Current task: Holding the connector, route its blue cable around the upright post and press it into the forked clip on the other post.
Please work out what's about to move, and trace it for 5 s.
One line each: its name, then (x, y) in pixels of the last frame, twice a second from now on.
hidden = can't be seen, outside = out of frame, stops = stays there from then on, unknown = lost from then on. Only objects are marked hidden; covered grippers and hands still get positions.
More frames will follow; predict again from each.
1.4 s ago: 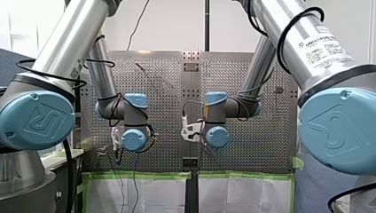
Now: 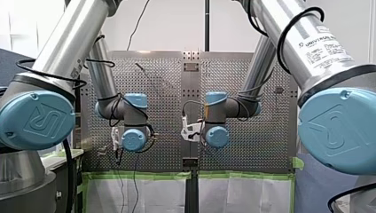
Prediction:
robot's right gripper: (202, 126) (202, 126) (202, 126) (202, 126) (202, 126) (202, 126) (202, 126) (202, 126) (202, 126) (202, 126) (193, 135)

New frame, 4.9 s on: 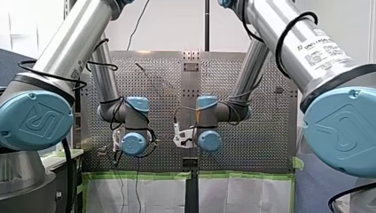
blue cable with connector: (137, 169) (134, 170) (133, 166) (133, 160) (130, 154) (129, 149) (129, 147) (129, 144) (129, 141) (128, 140) (127, 139)
robot's left gripper: (150, 135) (149, 135) (148, 126) (145, 116) (141, 110) (136, 96) (134, 75) (131, 63) (126, 56) (122, 56) (117, 57)
robot's right gripper: (194, 132) (192, 147) (194, 143) (192, 127) (189, 107) (188, 84) (188, 56) (184, 48) (180, 51) (177, 53) (176, 55)

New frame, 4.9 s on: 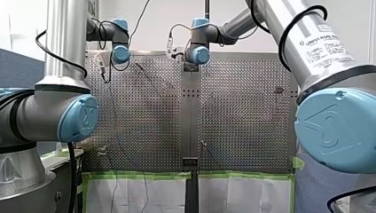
blue cable with connector: (127, 139) (126, 139) (126, 139) (126, 140) (128, 142) (131, 143) (140, 141) (140, 139) (147, 137) (149, 134) (150, 133)
robot's left gripper: (118, 59) (115, 54) (117, 55) (120, 62) (123, 75) (129, 83) stops
robot's right gripper: (176, 54) (175, 64) (177, 66) (177, 69) (180, 78) (187, 89) (193, 98) (199, 115) (211, 126) (228, 133) (233, 147)

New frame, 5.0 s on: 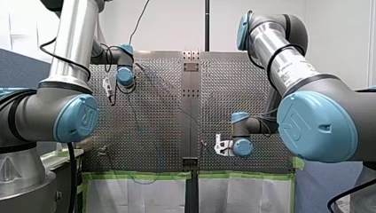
blue cable with connector: (150, 133) (152, 132) (154, 132) (155, 131) (155, 130) (155, 130) stops
robot's left gripper: (128, 84) (128, 84) (127, 84) (127, 84) (127, 84) (127, 85) (127, 86) (129, 85) (128, 85) (130, 82) (126, 76)
robot's right gripper: (233, 147) (235, 160) (236, 176) (236, 168) (234, 164) (226, 166) (232, 156) (232, 146) (232, 146) (231, 146) (234, 152)

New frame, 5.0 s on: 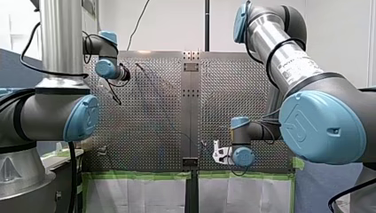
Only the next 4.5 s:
robot's left gripper: (126, 76) (118, 69) (115, 65) (121, 56) (127, 60) (128, 55) (126, 59) (124, 63) stops

